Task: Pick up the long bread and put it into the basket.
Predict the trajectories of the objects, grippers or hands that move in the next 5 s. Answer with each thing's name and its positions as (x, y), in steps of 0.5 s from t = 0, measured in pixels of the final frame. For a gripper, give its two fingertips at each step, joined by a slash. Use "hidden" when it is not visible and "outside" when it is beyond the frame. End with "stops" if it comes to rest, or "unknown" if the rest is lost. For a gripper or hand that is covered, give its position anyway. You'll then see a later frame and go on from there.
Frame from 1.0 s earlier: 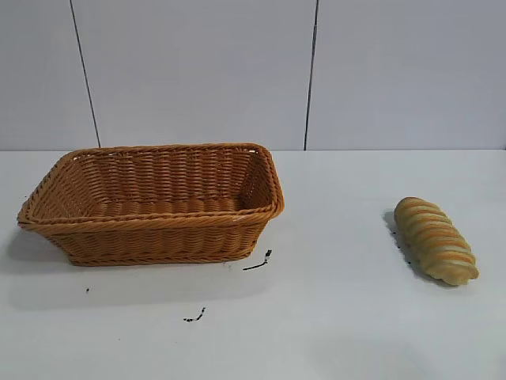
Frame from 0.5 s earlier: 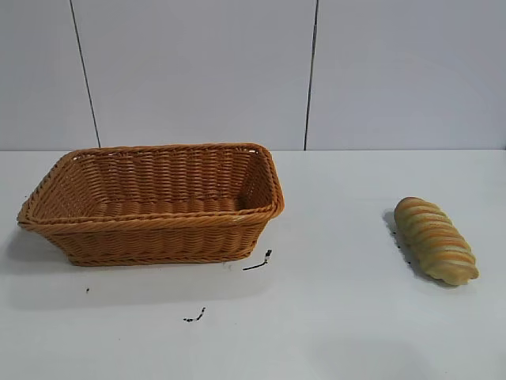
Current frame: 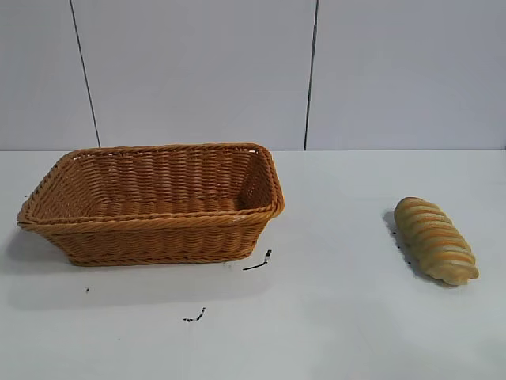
long striped bread: (435, 240) (435, 240) (435, 240) (435, 240) (435, 240) (435, 240) (435, 240) (435, 224) (432, 151) (386, 80) (288, 77)
black robot gripper: outside outside outside (469, 159)/(501, 156) (411, 178)/(484, 175) (393, 220)/(471, 216) (393, 251)/(470, 245) (405, 232)/(455, 224) (417, 158)/(445, 147) (372, 89)/(400, 77) (277, 89)/(302, 76)

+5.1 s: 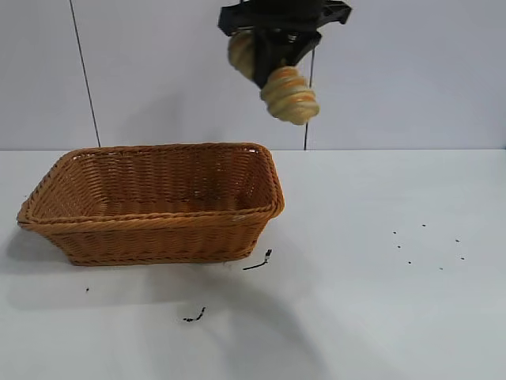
long striped bread: (273, 77) (164, 100) (142, 150) (147, 188) (141, 221) stops
black robot gripper: (262, 89)/(286, 76) (159, 116)/(174, 103) (145, 170)/(155, 154) (148, 204)/(157, 189) (133, 196)/(157, 181) (131, 120)/(194, 92) (223, 104)/(289, 95) (327, 98)/(394, 98) (389, 89)/(461, 93) (400, 79)/(476, 85) outside

